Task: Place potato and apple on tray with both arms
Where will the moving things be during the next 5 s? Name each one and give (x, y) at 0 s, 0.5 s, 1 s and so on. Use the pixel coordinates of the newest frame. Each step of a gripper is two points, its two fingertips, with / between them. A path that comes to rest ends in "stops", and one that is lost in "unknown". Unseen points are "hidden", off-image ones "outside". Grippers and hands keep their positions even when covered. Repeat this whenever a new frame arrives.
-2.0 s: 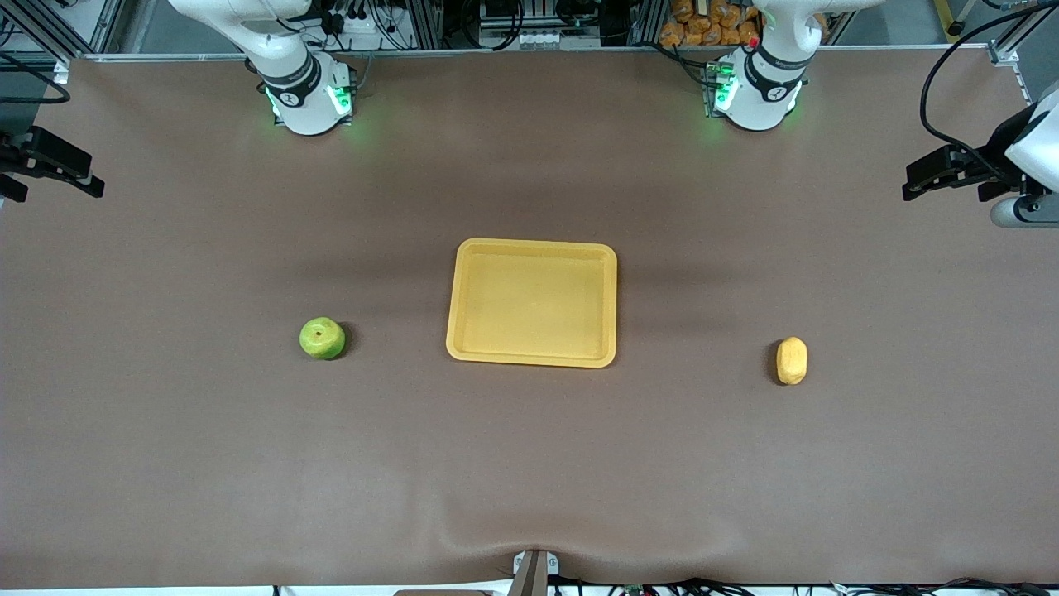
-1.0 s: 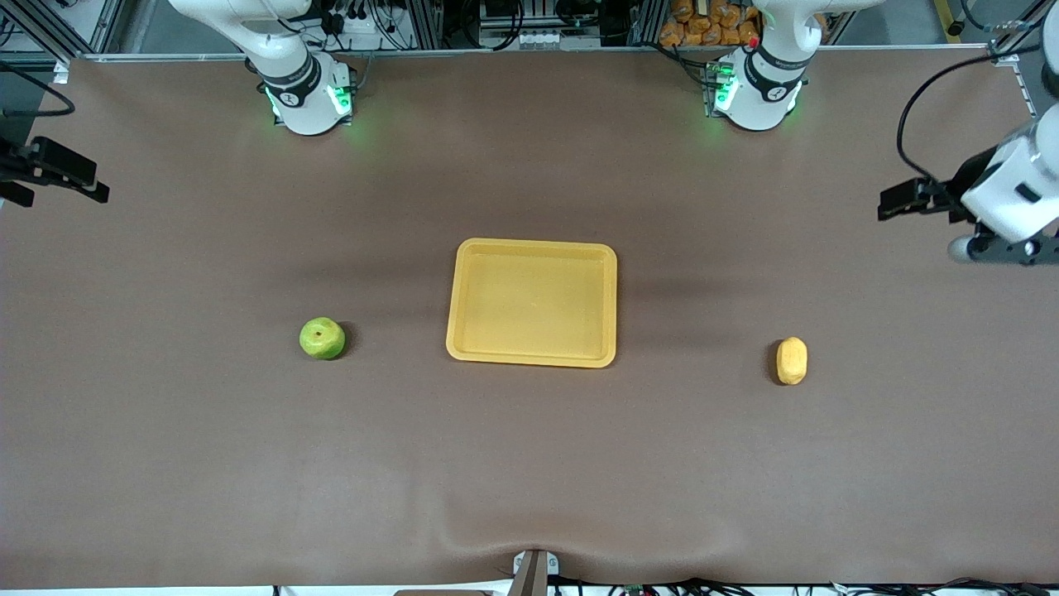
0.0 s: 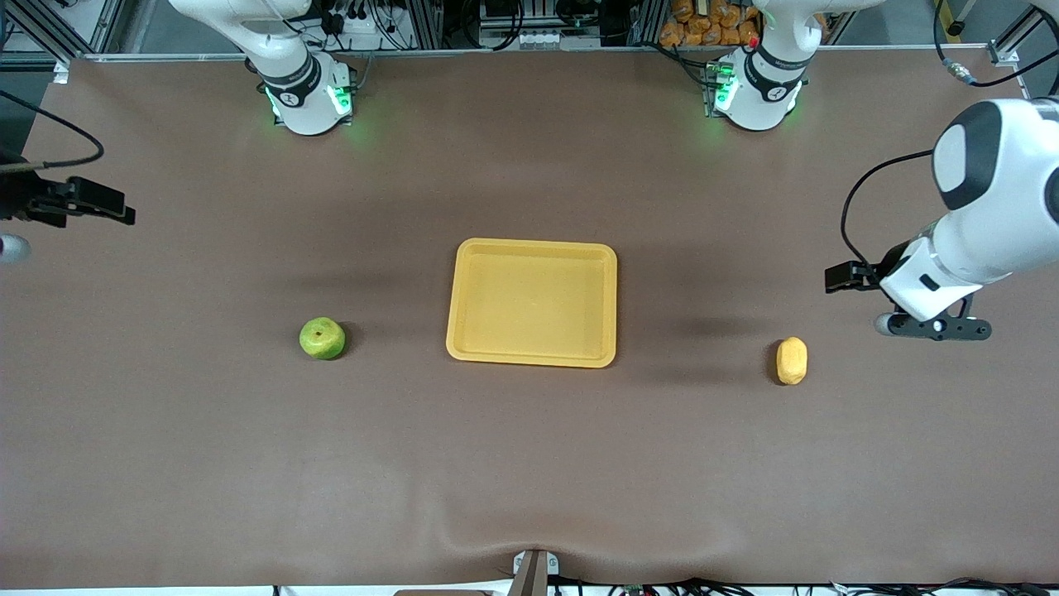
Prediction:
yellow potato: (791, 361) (791, 361) (791, 361) (791, 361) (791, 361) (791, 361) (791, 361) (791, 367) (795, 369) (776, 342) (716, 313)
robot's left gripper: (834, 292)/(891, 295) (816, 306)/(870, 309) (801, 317)/(852, 320) (792, 328)/(841, 331) (778, 344)/(825, 349) (770, 359)/(815, 364) (774, 363)/(817, 368) (782, 373)/(808, 375) (788, 379)/(814, 379) (777, 348)/(805, 347) (707, 324)/(735, 323)
robot's right gripper: (70, 222)/(133, 219) (99, 236)/(157, 234) (124, 252)/(179, 250) (159, 272)/(209, 275) (193, 285)/(238, 292) (233, 297)/(276, 309) (264, 310)/(305, 325) (277, 320)/(315, 336) (285, 328)/(322, 345) (297, 329)/(333, 346) (300, 328)/(337, 345)

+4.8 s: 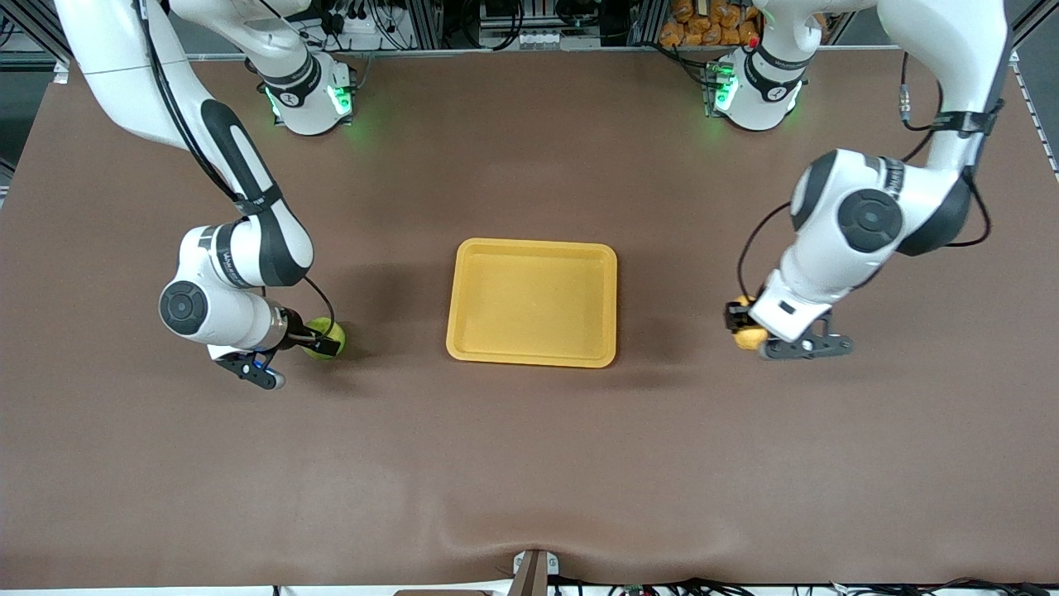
green apple: (323, 338) (323, 338) (323, 338) (332, 333) (341, 329) (363, 321) (399, 311) (433, 301) (450, 301) (467, 300) (480, 300)
yellow potato: (750, 324) (667, 296) hidden hidden hidden (591, 300) stops
robot's left gripper: (741, 333)/(770, 331) (657, 303)/(687, 304) (586, 309)/(614, 308) (574, 305)/(600, 304) (576, 304)/(600, 302) (570, 312)/(612, 309) (595, 336)/(644, 331) (688, 346)/(747, 342) (760, 311)/(827, 312) (830, 250)/(901, 250) (889, 210)/(960, 211)
robot's right gripper: (298, 328)/(335, 346) (303, 328)/(339, 346) (310, 331)/(344, 347) (313, 329)/(344, 344) (319, 322)/(353, 337) (352, 319)/(385, 337) (378, 314)/(410, 334) (428, 291)/(460, 313) (454, 292)/(484, 315) (458, 296)/(486, 320) (471, 287)/(498, 311)

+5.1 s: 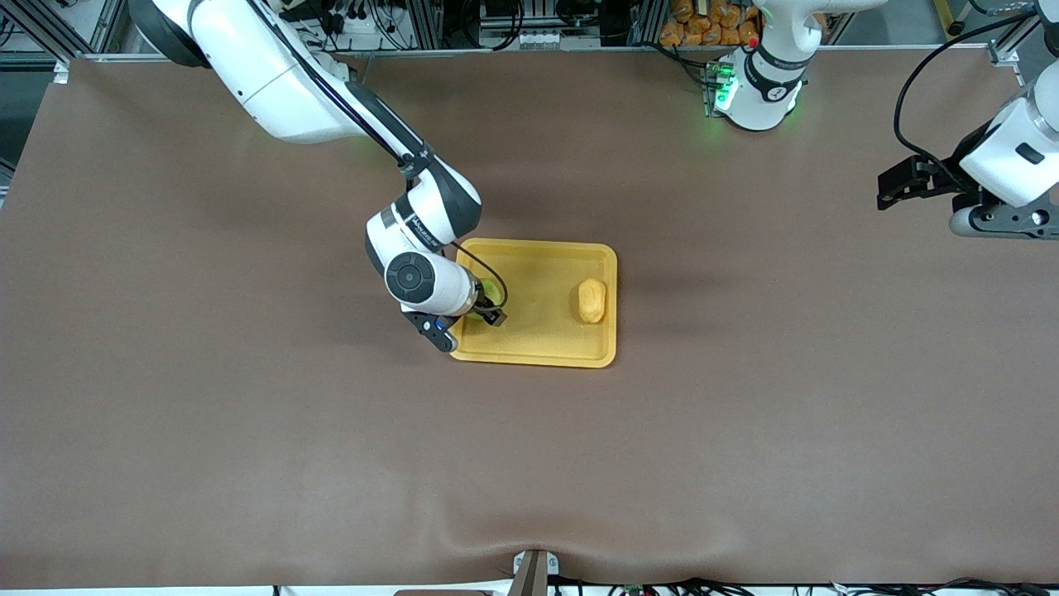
robot's right gripper: (471, 287)/(498, 311) (470, 289)/(500, 317) (467, 287)/(498, 315) (455, 287)/(488, 317) (433, 300)/(469, 330) (382, 291)/(422, 319) (322, 282)/(359, 314) (211, 250)/(259, 272) (89, 197)/(154, 212) (73, 190)/(141, 200) (41, 193)/(112, 196)

